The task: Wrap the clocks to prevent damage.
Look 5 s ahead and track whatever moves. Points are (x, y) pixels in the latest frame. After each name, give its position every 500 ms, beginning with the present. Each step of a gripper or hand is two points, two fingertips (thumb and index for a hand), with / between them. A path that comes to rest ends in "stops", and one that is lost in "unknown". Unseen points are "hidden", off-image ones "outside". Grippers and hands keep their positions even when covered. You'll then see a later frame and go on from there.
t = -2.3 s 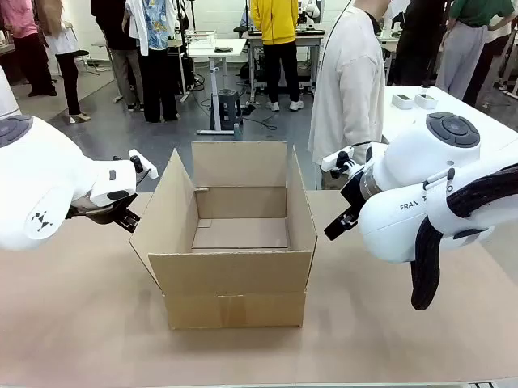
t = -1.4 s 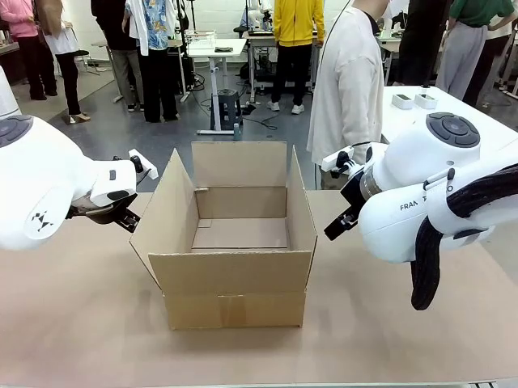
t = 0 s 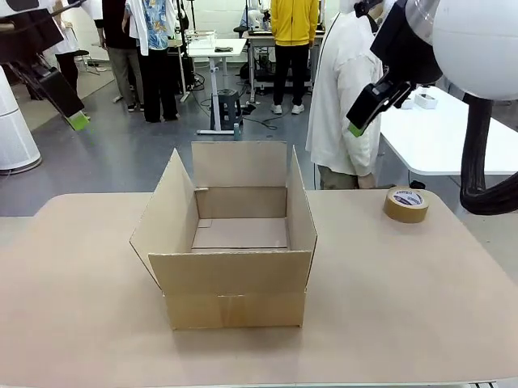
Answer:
small white clock: (402, 101) (402, 101) (402, 101) (402, 101) (405, 99) hidden (436, 124) (437, 124) (438, 124) (440, 124) (442, 125)
small white clock: (426, 101) hidden hidden (426, 101) (426, 101) hidden hidden (458, 125) stops
hand on the left: (375, 191)/(370, 200) outside outside outside outside (474, 132)/(481, 129) (500, 140)/(503, 140) (516, 145)/(516, 147) (501, 148)/(505, 147) (461, 153)/(465, 151) (435, 124)/(440, 123)
hand on the right: outside outside outside (397, 100)/(410, 98) (399, 101)/(407, 97) outside outside outside outside (402, 111)/(406, 106) outside
robot's left gripper: (81, 125)/(51, 98) (87, 137)/(58, 110) (67, 109)/(69, 93) (9, 101)/(26, 93) (10, 103)/(14, 101) (9, 107)/(11, 106) (11, 111)/(11, 111) (10, 115)/(10, 115) (11, 116)/(11, 116) (49, 93)/(49, 93) (114, 123)/(114, 123)
robot's right gripper: (392, 106)/(354, 131) (389, 122)/(356, 146) (406, 100)/(404, 109) (431, 94)/(442, 104) (439, 121)/(445, 127) (445, 129)/(445, 129) (442, 128)/(442, 129) (438, 128)/(439, 128) (439, 127)/(439, 128) (376, 103)/(376, 103) (321, 140)/(320, 140)

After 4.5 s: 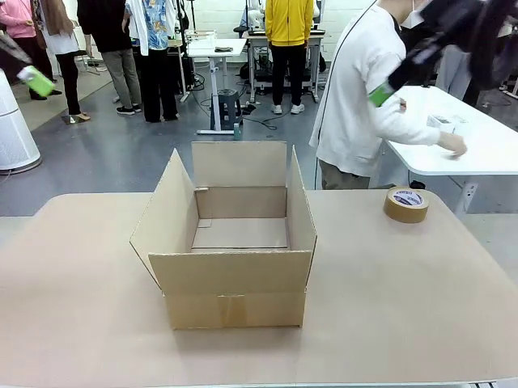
bubble wrap: (452, 133) (452, 129) (452, 128) (449, 125) (448, 125) (448, 125) (450, 124) (456, 120) (450, 123) hidden hidden
hand on the left: (461, 153)/(465, 151) (435, 124)/(440, 123) (483, 134)/(488, 133) (453, 113)/(461, 112) (453, 115)/(462, 115) (454, 120)/(461, 127) (457, 124)/(460, 139) (461, 110)/(471, 112) (445, 109)/(456, 114) outside outside
hand on the right: (402, 111)/(406, 106) outside (428, 109)/(437, 109) outside outside (441, 112)/(455, 111) (442, 119)/(456, 116) outside outside outside outside
robot's left gripper: (49, 93)/(49, 93) (114, 123)/(114, 123) (119, 137)/(119, 137) (135, 134)/(135, 134) (160, 151)/(160, 151) (167, 174)/(167, 174) (172, 184)/(172, 184) (163, 195)/(162, 195) (153, 204)/(153, 204) (146, 226)/(146, 226) (149, 229)/(149, 229)
robot's right gripper: (376, 103)/(376, 103) (321, 140)/(320, 140) (313, 131)/(313, 131) (303, 144)/(303, 144) (294, 173)/(294, 173) (297, 182)/(297, 182) (294, 191)/(293, 191) (313, 194)/(313, 194) (326, 220)/(326, 220) (330, 239)/(330, 239) (330, 236)/(330, 236)

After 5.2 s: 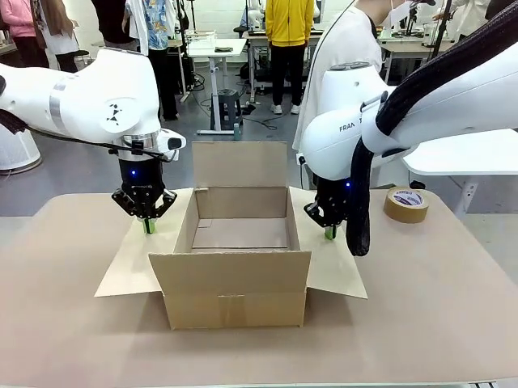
bubble wrap: hidden hidden hidden hidden hidden hidden hidden hidden (246, 77) (241, 91) (238, 180)
hand on the left: outside outside outside outside outside outside (312, 119)/(316, 122) (279, 101)/(288, 106) (238, 80)/(252, 85) (217, 82)/(230, 90) (226, 159)/(211, 173)
hand on the right: outside outside outside outside outside outside outside outside (273, 70)/(273, 64) (264, 78)/(261, 73) (255, 156)/(273, 169)

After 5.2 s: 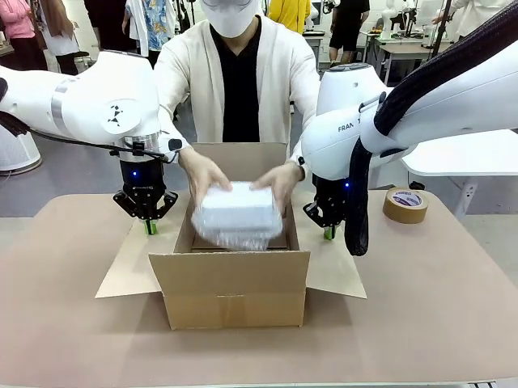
bubble wrap: (237, 216) (240, 229) (242, 242) stops
hand on the left: (229, 190)/(204, 206) (209, 179)/(200, 194) (189, 167)/(196, 182) (176, 166)/(172, 174) outside outside outside outside (198, 176)/(195, 184) (203, 176)/(197, 181) (202, 210)/(187, 215)
hand on the right: (252, 188)/(278, 208) (273, 175)/(286, 190) (294, 163)/(295, 172) outside outside outside outside outside (287, 168)/(286, 176) (261, 179)/(268, 185) (249, 187)/(259, 195)
robot's left gripper: (151, 231)/(151, 231) (151, 231)/(151, 231) (151, 231)/(151, 231) (151, 231)/(151, 231) (151, 231)/(151, 231) (151, 230)/(151, 230) (137, 173)/(137, 173) (107, 149)/(107, 149) (39, 155)/(39, 155) (37, 159)/(37, 159) (20, 174)/(20, 174)
robot's right gripper: (330, 236)/(329, 236) (330, 236)/(329, 236) (330, 236)/(329, 236) (330, 236)/(329, 236) (330, 236)/(329, 236) (330, 235)/(329, 235) (357, 177)/(356, 177) (403, 145)/(403, 145) (441, 158)/(441, 158) (443, 169)/(443, 169) (443, 185)/(444, 186)

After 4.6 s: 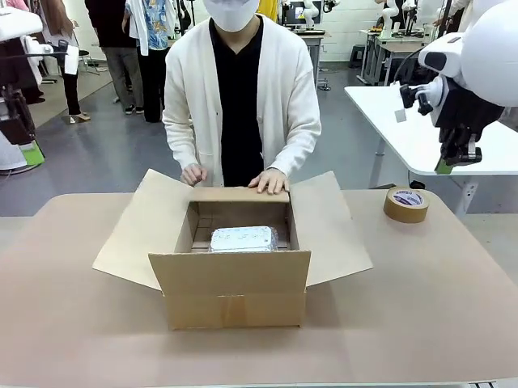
hand on the left: (205, 177)/(198, 180) (201, 218)/(185, 224) (203, 245)/(180, 255) (222, 225)/(204, 242) (223, 190)/(211, 204) (212, 169)/(209, 178) outside outside outside outside outside
hand on the right: (249, 186)/(260, 192) (249, 187)/(259, 196) (249, 188)/(260, 201) (245, 199)/(266, 213) (242, 221)/(272, 242) (244, 226)/(271, 248) (246, 227)/(271, 247) stops
robot's left gripper: (38, 162)/(38, 162) (17, 176)/(17, 176) (24, 177)/(24, 177) (25, 177)/(25, 177) (25, 177)/(26, 177) (25, 177)/(26, 177) (25, 177)/(26, 177) (25, 177)/(26, 177) (25, 177)/(26, 177) (40, 186)/(40, 186) (63, 194)/(63, 194)
robot's right gripper: (442, 172)/(443, 172) (446, 190)/(447, 190) (455, 205)/(456, 205) stops

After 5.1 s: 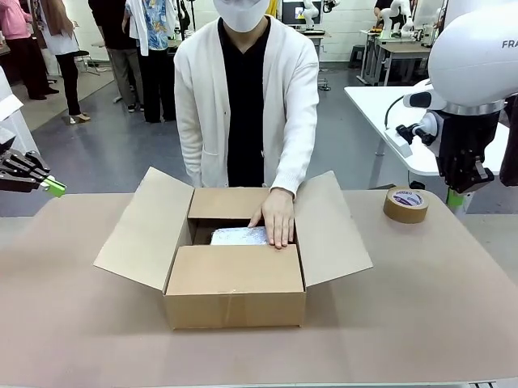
brown cardboard box: (234, 250) (234, 250) (234, 250) (234, 250) (234, 250) (234, 250) (240, 250) (247, 252) stops
robot's left gripper: (63, 193)/(63, 193) (65, 193)/(65, 193) (85, 203)/(85, 203) (112, 217)/(112, 217) (123, 227)/(123, 227) (145, 221)/(145, 221) (163, 211)/(163, 211) (188, 221)/(188, 221) (197, 226)/(197, 226) stops

